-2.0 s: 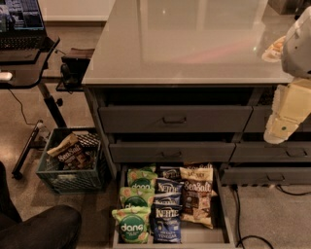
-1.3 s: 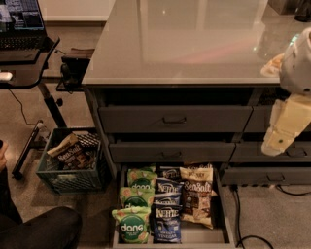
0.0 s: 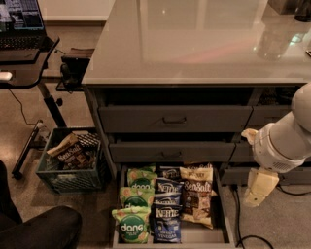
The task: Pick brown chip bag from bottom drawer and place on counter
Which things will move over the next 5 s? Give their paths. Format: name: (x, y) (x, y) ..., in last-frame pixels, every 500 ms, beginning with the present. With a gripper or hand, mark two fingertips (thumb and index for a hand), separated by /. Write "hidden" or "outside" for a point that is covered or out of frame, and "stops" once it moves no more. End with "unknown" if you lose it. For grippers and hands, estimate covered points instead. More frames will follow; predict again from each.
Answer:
robot gripper: (242, 134)/(248, 204) (239, 140)/(241, 206) (236, 147)/(234, 208) (233, 152)/(228, 209) (230, 155)/(224, 209) (227, 157)/(220, 209) (224, 162)/(216, 209) (219, 168)/(210, 210) (216, 170)/(207, 210) (214, 171)/(206, 210) (213, 171)/(204, 209)
human hand: outside outside outside (4, 151)/(23, 139) (2, 154)/(19, 142) (1, 157)/(15, 144) (1, 158)/(20, 147) (7, 157)/(27, 149) outside outside outside

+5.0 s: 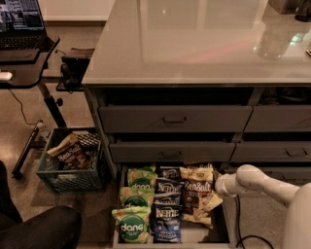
brown chip bag: (197, 196) (197, 196) (197, 196) (197, 197) (196, 197) (196, 199) (195, 200) (196, 201) (196, 202) (199, 195) (202, 187)
robot gripper: (213, 171)/(204, 209) (210, 173)/(200, 208) (207, 176)/(196, 208) (202, 176)/(194, 208) (196, 176)/(191, 207) (193, 177)/(191, 205) (190, 177)/(191, 203) (189, 180)/(190, 200) (189, 184)/(190, 197) (193, 178)/(196, 190) (198, 171)/(201, 183)

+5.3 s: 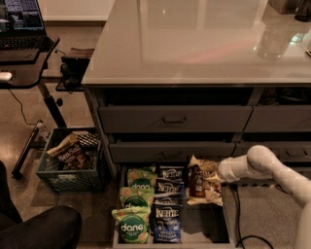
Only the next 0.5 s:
robot gripper: (201, 167)/(205, 178) (201, 161)/(203, 172)

